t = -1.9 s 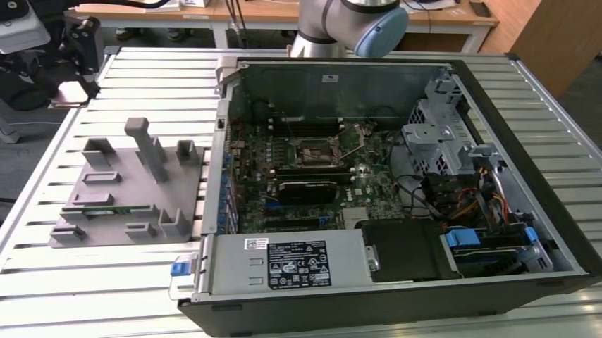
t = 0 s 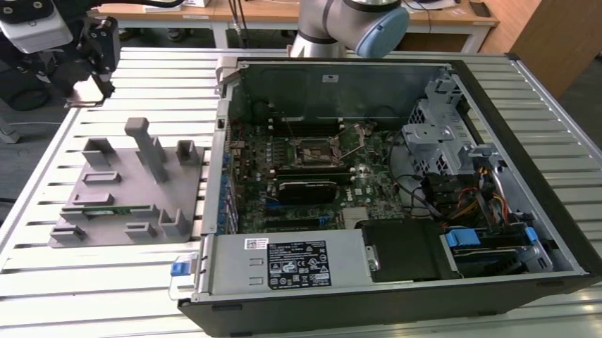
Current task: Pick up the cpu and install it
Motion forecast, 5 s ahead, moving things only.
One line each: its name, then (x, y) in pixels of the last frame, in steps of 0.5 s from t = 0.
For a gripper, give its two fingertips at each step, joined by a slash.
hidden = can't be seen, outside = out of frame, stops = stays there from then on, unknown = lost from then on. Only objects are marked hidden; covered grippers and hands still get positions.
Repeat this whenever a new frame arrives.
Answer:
square silver CPU: (86, 93) (90, 93) (95, 93) (100, 93) (105, 92) (110, 92) (116, 92) (121, 91) (127, 91) (132, 91) (137, 91)
gripper: (112, 97)/(77, 97) (116, 97)/(81, 97) (120, 96)/(86, 97) (125, 96)/(91, 97) (129, 96)/(95, 96) (134, 96)/(100, 96) (139, 96)/(105, 96) (144, 96)/(110, 96) (149, 96)/(115, 96) (154, 96)/(121, 96) (159, 96)/(126, 96)

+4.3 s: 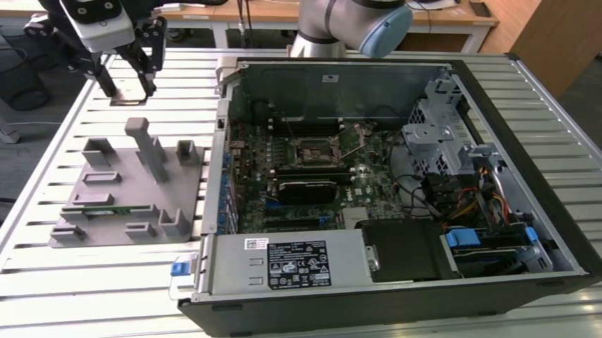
square silver CPU: (130, 91) (135, 91) (140, 91) (145, 91) (151, 91) (157, 91) (164, 90) (171, 88) (181, 87) (191, 86) (198, 85)
gripper: (152, 96)/(119, 96) (157, 96)/(124, 96) (162, 95)/(129, 96) (168, 95)/(135, 96) (173, 95)/(140, 95) (179, 95)/(146, 95) (185, 94)/(153, 94) (193, 91)/(160, 92) (202, 90)/(170, 90) (211, 90)/(179, 90) (219, 89)/(187, 89)

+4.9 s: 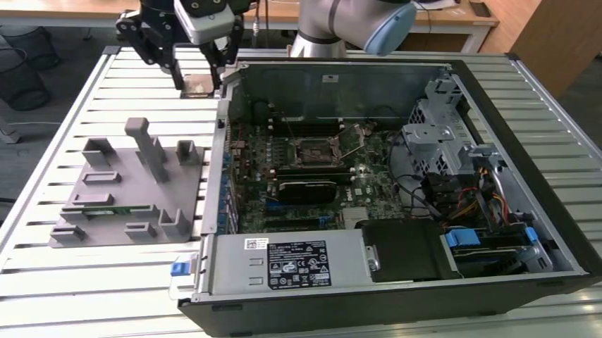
square silver CPU: (198, 85) (205, 85) (212, 85) (219, 84) (228, 84) (237, 84) (245, 84) (254, 84) (262, 84) (270, 83) (278, 83)
gripper: (217, 89)/(186, 89) (224, 89)/(193, 89) (231, 89)/(200, 89) (238, 88)/(207, 88) (246, 88)/(216, 88) (255, 88)/(224, 88) (263, 88)/(233, 88) (271, 88)/(241, 88) (279, 88)/(249, 88) (286, 88)/(257, 88) (294, 87)/(265, 87)

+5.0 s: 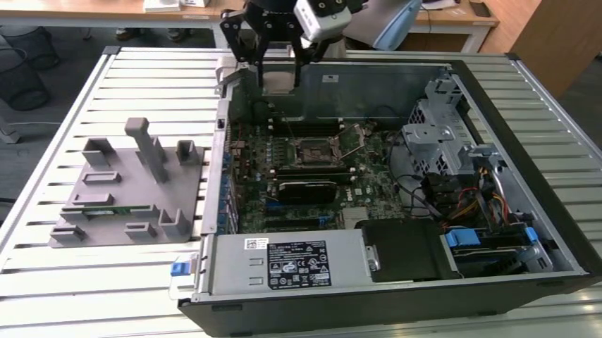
square silver CPU: (278, 83) (285, 80) (291, 78) (299, 76) (307, 75) (316, 75) (324, 74) (334, 74) stops
gripper: (294, 87)/(265, 87) (300, 84)/(271, 84) (306, 81)/(277, 81) (312, 80)/(284, 80) (318, 79)/(290, 79) (327, 78)/(299, 78) (338, 79)/(310, 79) (346, 79)/(319, 79) stops

